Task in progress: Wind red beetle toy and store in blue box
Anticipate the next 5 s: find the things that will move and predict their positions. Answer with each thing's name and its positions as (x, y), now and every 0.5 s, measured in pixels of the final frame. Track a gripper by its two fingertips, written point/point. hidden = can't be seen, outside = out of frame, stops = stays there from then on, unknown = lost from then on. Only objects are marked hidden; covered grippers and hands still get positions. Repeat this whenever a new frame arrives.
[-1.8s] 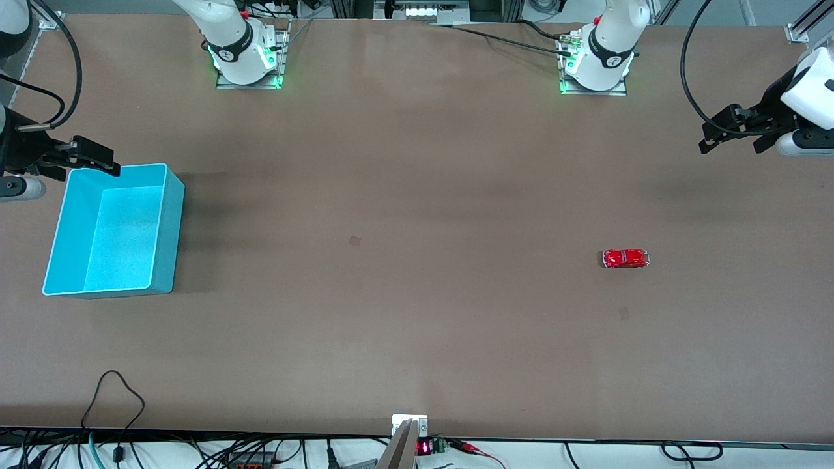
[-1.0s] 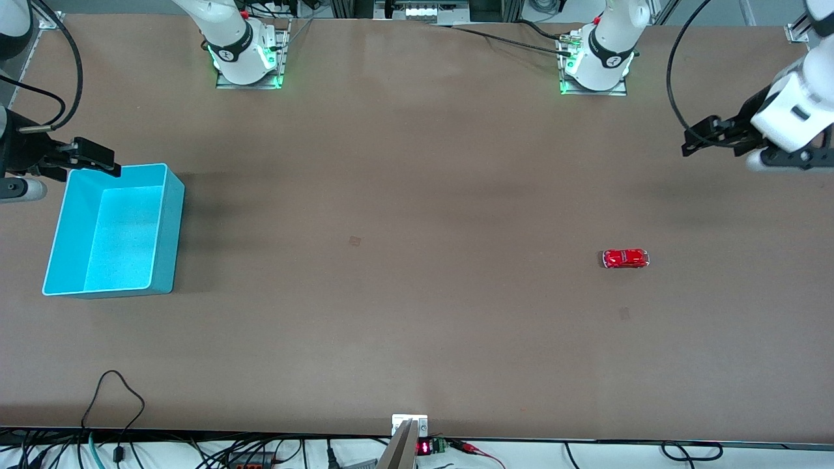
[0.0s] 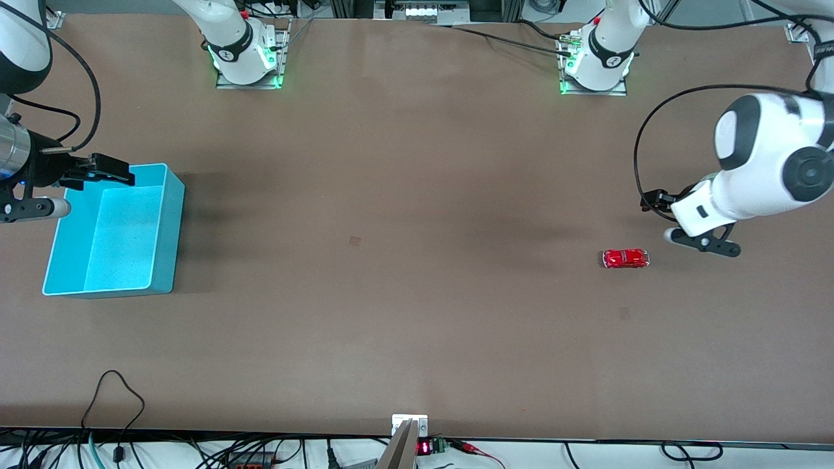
red beetle toy car: (625, 259) (625, 259) (625, 259) (625, 259) (625, 259) (625, 259) (625, 259) (625, 259) (628, 258) (644, 257) (653, 255)
robot's left gripper: (645, 207)/(684, 218) (641, 216)/(667, 244) (639, 226)/(649, 260) (637, 237)/(644, 270) (629, 238)/(635, 270) (628, 243)/(633, 270) (624, 247)/(628, 266) (624, 249)/(627, 264) (625, 249)/(627, 264) (650, 249)/(653, 264) (660, 243)/(663, 264)

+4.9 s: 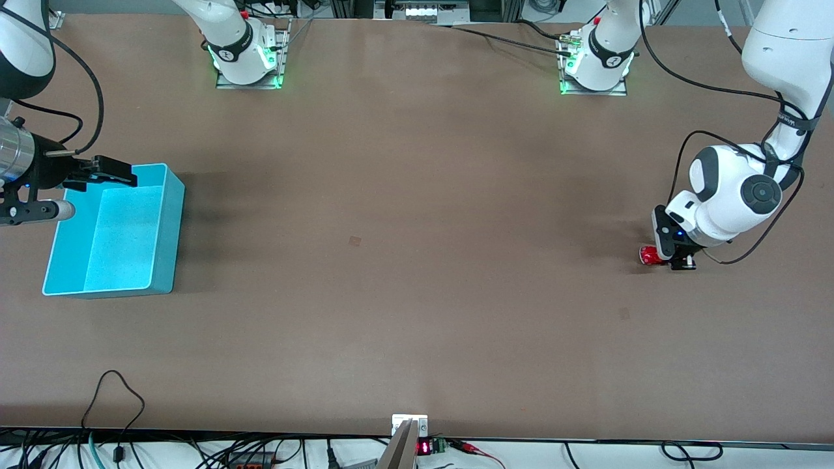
red beetle toy car: (662, 255) (577, 257) (493, 258) (396, 258) (343, 258) (325, 258) stops
robot's left gripper: (661, 245)/(665, 263) (655, 226)/(655, 263) (612, 210)/(618, 249) (595, 217)/(620, 250) (643, 248)/(683, 263) (693, 255)/(738, 257) (715, 215)/(765, 214) (722, 204)/(772, 202) (716, 193)/(765, 191) stops
robot's right gripper: (87, 186)/(133, 182) (87, 186)/(133, 182) (87, 186)/(133, 182) (87, 186)/(134, 182) (88, 187)/(134, 183) (91, 188)/(136, 184) (124, 193)/(169, 185) (170, 208)/(208, 189) (235, 223)/(262, 192) (285, 230)/(299, 195) (305, 236)/(311, 202)

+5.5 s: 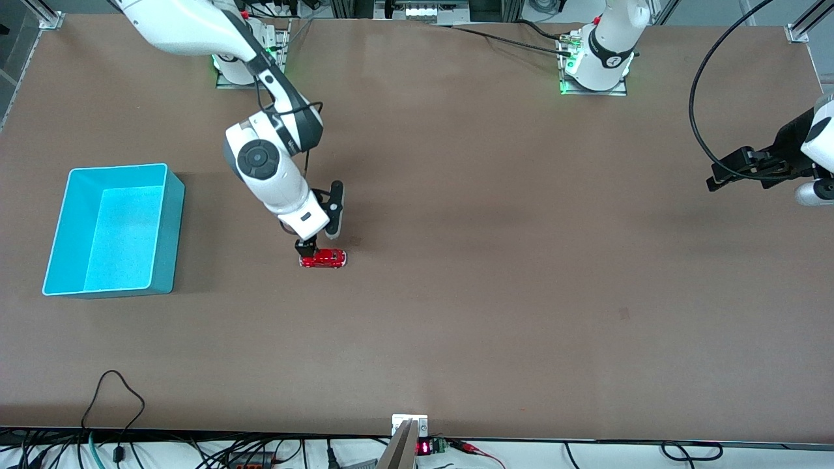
red beetle toy car: (323, 258) (323, 258) (323, 258) (322, 260) (321, 262) (313, 262) (273, 255) (232, 247) (148, 226) (116, 219) (126, 214)
robot's right gripper: (315, 252)/(320, 219) (305, 270)/(310, 237) (321, 267)/(325, 235) (319, 270)/(322, 237) (321, 272)/(324, 249) (319, 272)/(322, 256) (300, 269)/(306, 253) (216, 247)/(231, 235) (131, 220)/(150, 215) (106, 218)/(125, 216) (119, 213)/(136, 212)

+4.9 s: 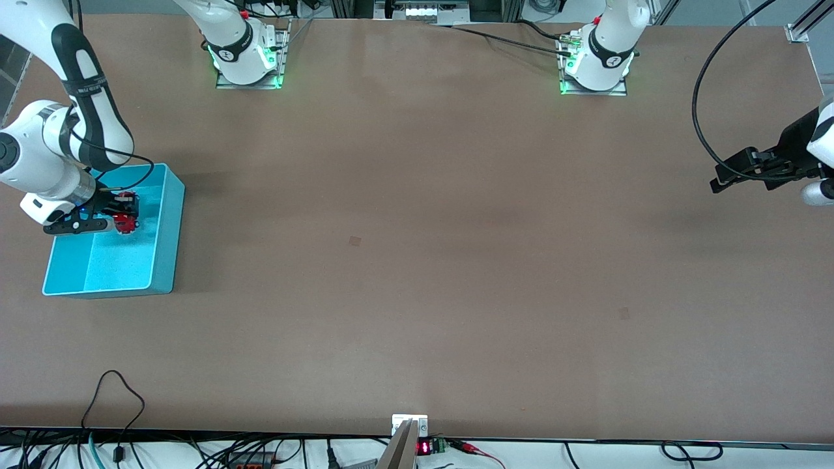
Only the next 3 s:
robot's right gripper: (118, 214)/(135, 213) (124, 213)/(140, 212) (112, 215)/(142, 212) (75, 214)/(115, 207) (28, 180)/(80, 168) (8, 144)/(67, 131) (12, 144)/(71, 135)

